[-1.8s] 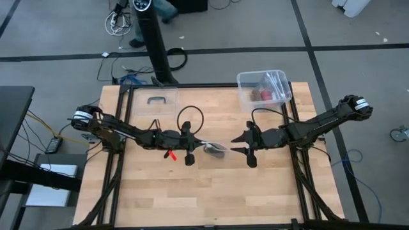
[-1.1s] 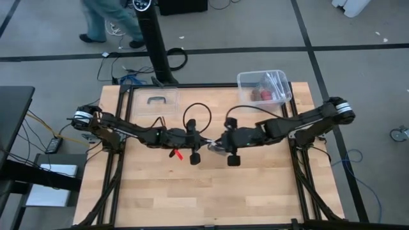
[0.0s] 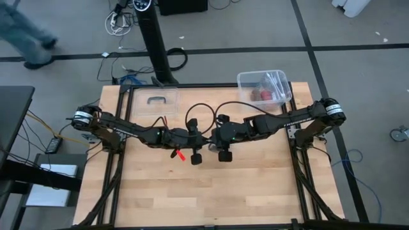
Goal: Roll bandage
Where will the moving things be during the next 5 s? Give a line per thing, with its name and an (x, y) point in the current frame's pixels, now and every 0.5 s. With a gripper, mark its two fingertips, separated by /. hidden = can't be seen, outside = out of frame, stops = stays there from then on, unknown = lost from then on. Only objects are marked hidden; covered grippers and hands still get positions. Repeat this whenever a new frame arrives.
robot's right gripper: (210, 142)/(210, 139) (213, 141)/(213, 140) (221, 140)/(221, 140) (216, 143)/(216, 137) (215, 142)/(215, 137) (215, 140)/(215, 138) (220, 139)/(220, 139) (218, 142)/(218, 136) (216, 141)/(216, 137) (217, 140)/(216, 139) (219, 140)/(219, 139)

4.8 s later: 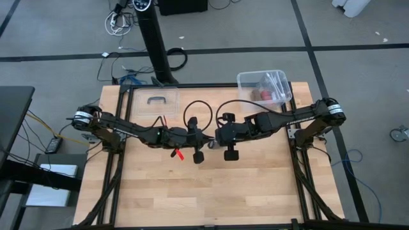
bagged gray bandage roll: (216, 144) (216, 145) (216, 146) (216, 147) (217, 147) (216, 147) (217, 147) (220, 147) (226, 135) (238, 114) (251, 93)
robot's left gripper: (214, 138)/(214, 138) (214, 139)/(214, 139) (214, 141)/(214, 141) (214, 141)/(214, 141) (214, 141)/(214, 141) (214, 141)/(214, 141) (215, 142)/(215, 142) (215, 141)/(215, 141) (208, 126)/(210, 132) (205, 124)/(209, 132) (205, 124)/(209, 133)
robot's right gripper: (218, 140)/(218, 139) (221, 140)/(221, 139) (225, 139)/(225, 138) (233, 141)/(233, 140) (244, 144)/(244, 143) (246, 146)/(246, 143) (234, 146)/(234, 137) (228, 142)/(228, 140) (233, 129)/(234, 129) (254, 85)/(254, 85) (260, 82)/(260, 82)

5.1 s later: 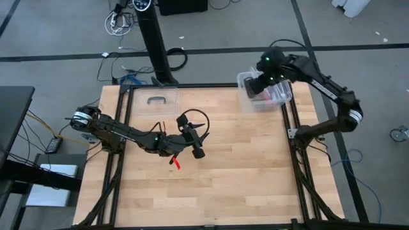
clear plastic box: (263, 91) (264, 92) (265, 93) (265, 93) (265, 93) (264, 94) (256, 100) (248, 105) stops
robot's left gripper: (205, 124)/(209, 133) (205, 124)/(209, 133) (204, 124)/(208, 133) (201, 125)/(204, 130) (200, 133)/(200, 133) (192, 135)/(192, 136) (175, 126)/(175, 126) (164, 125)/(164, 125) (165, 121)/(166, 124) (167, 115)/(168, 119) (169, 118)/(169, 121)
robot's right gripper: (259, 83)/(259, 83) (263, 91)/(263, 91) (258, 90)/(259, 89) (257, 86)/(261, 83) (258, 95)/(258, 95) (249, 103)/(249, 103) (235, 113)/(235, 113) (227, 117)/(227, 114) (219, 123)/(220, 118) (219, 129)/(220, 124) (220, 129)/(220, 124)

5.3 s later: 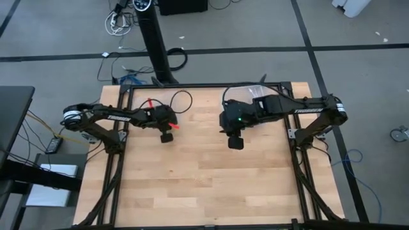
clear lid with handle: (156, 103) (165, 103) (174, 102) (181, 102) (182, 104) (182, 105) (187, 103) (203, 95) (219, 88) (236, 81) (244, 89)
robot's left gripper: (173, 125)/(173, 126) (180, 116)/(180, 116) (177, 113)/(177, 113) (176, 120)/(176, 120) (177, 123)/(177, 123) (177, 125)/(177, 125) (177, 124)/(177, 124) (178, 123)/(177, 125) (174, 120)/(174, 122) (175, 121)/(175, 123) (176, 123)/(176, 124)
robot's right gripper: (221, 132)/(221, 126) (227, 132)/(227, 125) (209, 130)/(210, 124) (197, 117)/(199, 111) (186, 115)/(190, 103) (187, 112)/(188, 107) (188, 110)/(188, 109) (191, 107)/(192, 106) (212, 101)/(212, 101) (238, 92)/(238, 92) (248, 105)/(248, 105)

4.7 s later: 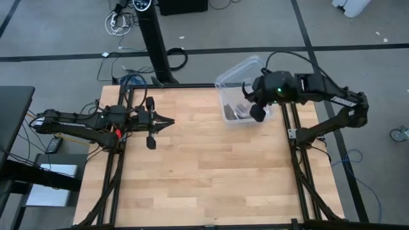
bagged gray bandage roll: (231, 109) (232, 108) (232, 101) (230, 96) stops
clear plastic box: (247, 105) (247, 105) (246, 99) (245, 94) stops
clear lid with handle: (242, 80) (245, 96) (249, 103) (239, 125) (228, 142) (222, 149) (221, 150) (220, 152) (220, 153) (222, 152) (224, 149)
robot's left gripper: (175, 121)/(175, 123) (178, 124)/(178, 126) (182, 127)/(183, 129) (182, 128)/(182, 128) (182, 144)/(182, 144) (195, 155)/(194, 157) (211, 152)/(210, 157) (214, 150)/(214, 155) (213, 151)/(212, 155) (212, 153)/(212, 154) (213, 148)/(213, 149)
robot's right gripper: (245, 96)/(245, 96) (247, 108)/(247, 108) (249, 107)/(249, 107) (239, 127)/(239, 127) (234, 158)/(234, 158) (225, 156)/(225, 156) (221, 155)/(221, 155) (220, 158)/(220, 158) (219, 158)/(219, 158) (218, 157)/(217, 155) (221, 151)/(220, 144)

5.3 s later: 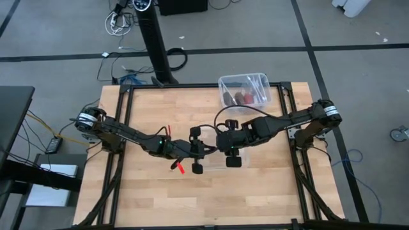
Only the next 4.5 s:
bagged gray bandage roll: (229, 96) (229, 96) (229, 96) (229, 96) (229, 96) (229, 95) (230, 95) (231, 95) (228, 96) (215, 98)
clear plastic box: (244, 94) (244, 94) (244, 94) (244, 94) (244, 94) (244, 94) (245, 93) (246, 93) (243, 95) (229, 98)
clear lid with handle: (226, 149) (227, 148) (229, 147) (234, 122) (239, 97) (242, 89) (245, 89) (246, 89) (243, 90) (229, 94)
robot's left gripper: (215, 147)/(215, 148) (216, 145)/(216, 146) (217, 145)/(217, 149) (206, 136)/(207, 144) (197, 137)/(198, 145) (196, 138)/(197, 145) (197, 137)/(198, 145) (197, 138)/(198, 145) (194, 137)/(195, 143) (188, 135)/(189, 141)
robot's right gripper: (222, 149)/(222, 143) (224, 148)/(224, 144) (225, 146)/(225, 145) (228, 131)/(228, 130) (236, 98)/(236, 97) (243, 85)/(243, 84) (246, 89)/(246, 88) (247, 91)/(247, 90) (244, 95)/(244, 94) (228, 98)/(228, 97)

